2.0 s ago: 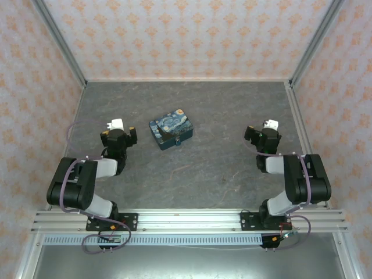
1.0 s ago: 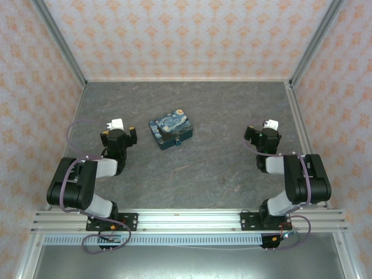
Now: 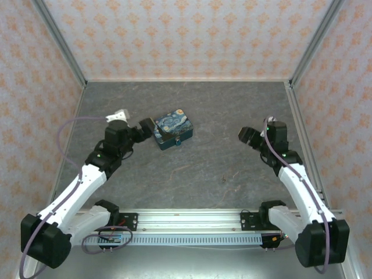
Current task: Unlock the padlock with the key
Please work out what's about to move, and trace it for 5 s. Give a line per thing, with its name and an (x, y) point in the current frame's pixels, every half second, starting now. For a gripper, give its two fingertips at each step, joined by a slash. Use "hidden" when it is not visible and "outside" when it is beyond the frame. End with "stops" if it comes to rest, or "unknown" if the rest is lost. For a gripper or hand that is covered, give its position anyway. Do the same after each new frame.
small metal key: (224, 179) (224, 179) hidden hidden hidden hidden hidden hidden (202, 132) (199, 123) (197, 122)
robot's left gripper: (131, 128)/(149, 121) (156, 144)/(173, 138) (157, 144)/(175, 138) (153, 144)/(171, 138) (149, 143)/(167, 137) (145, 144)/(163, 137) (154, 144)/(170, 138) (179, 129)/(189, 125) (191, 130)/(200, 126) (190, 124)/(198, 119) (189, 122)/(197, 118)
robot's right gripper: (243, 132)/(258, 139) (228, 170)/(239, 174) (223, 178)/(233, 179) (223, 179)/(228, 180) (225, 179)/(225, 179) (226, 175)/(226, 175) (225, 165)/(225, 165) (213, 140)/(213, 140) (207, 136)/(207, 136) (204, 123)/(204, 123) (199, 122)/(199, 122)

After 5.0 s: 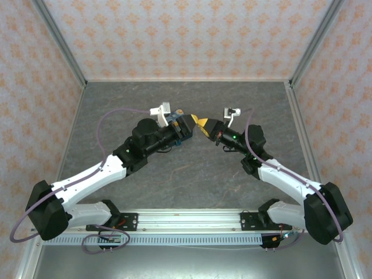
robot's left gripper: (189, 122)/(196, 118) (191, 121)/(195, 118) (192, 120)/(193, 119) (191, 121)/(191, 121) (191, 121)/(191, 121) (191, 121)/(191, 121) (192, 121)/(192, 121) (192, 121)/(192, 121) (178, 124)/(191, 119) (175, 121)/(194, 120) (185, 120)/(202, 120)
robot's right gripper: (199, 122)/(199, 122) (198, 124)/(198, 124) (197, 125)/(197, 125) (198, 125)/(199, 127) (197, 128)/(199, 130) (196, 126)/(197, 128) (194, 126)/(195, 128) (194, 126)/(194, 126) (201, 132)/(201, 132) (219, 146)/(219, 146) (225, 148)/(225, 148)

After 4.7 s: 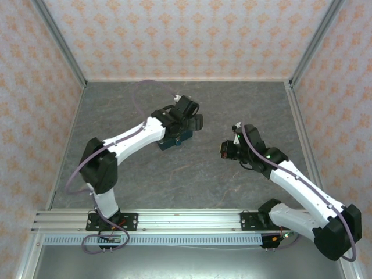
blue Starry Night tin box: (171, 129) (172, 129) (174, 130) (177, 132) stops
robot's left gripper: (179, 120)/(197, 121) (185, 122)/(203, 123) (188, 125)/(204, 128) (187, 136)/(203, 141) (175, 128)/(193, 132) (156, 150)/(171, 151) (162, 147)/(176, 148) (163, 147)/(177, 148) (165, 148)/(178, 148) (168, 146)/(178, 146) (170, 146)/(179, 146)
robot's right gripper: (222, 147)/(223, 147) (226, 149)/(226, 149) (228, 150)/(228, 150) (229, 151)/(229, 151) (222, 151)/(222, 151) (211, 149)/(211, 149) (188, 131)/(188, 131) stops

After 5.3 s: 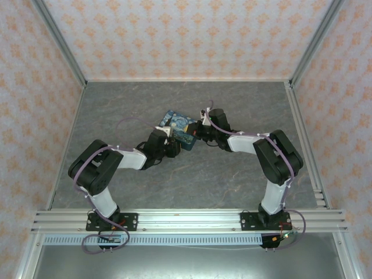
blue Starry Night tin box: (179, 131) (181, 132) (184, 133) (186, 134) (187, 135) stops
small metal key: hidden hidden hidden (199, 149) (198, 150) (196, 152) (195, 152) (194, 152) stops
robot's left gripper: (172, 145)/(178, 146) (173, 145)/(177, 145) (175, 147)/(179, 147) (180, 150)/(183, 149) (182, 150)/(185, 149) (185, 150)/(187, 148) stops
robot's right gripper: (186, 130)/(186, 130) (186, 131)/(186, 131) (193, 131)/(193, 132) (203, 150)/(203, 150) (201, 154)/(201, 154) (198, 156)/(198, 156) (198, 153)/(198, 153) (197, 153)/(197, 153) stops

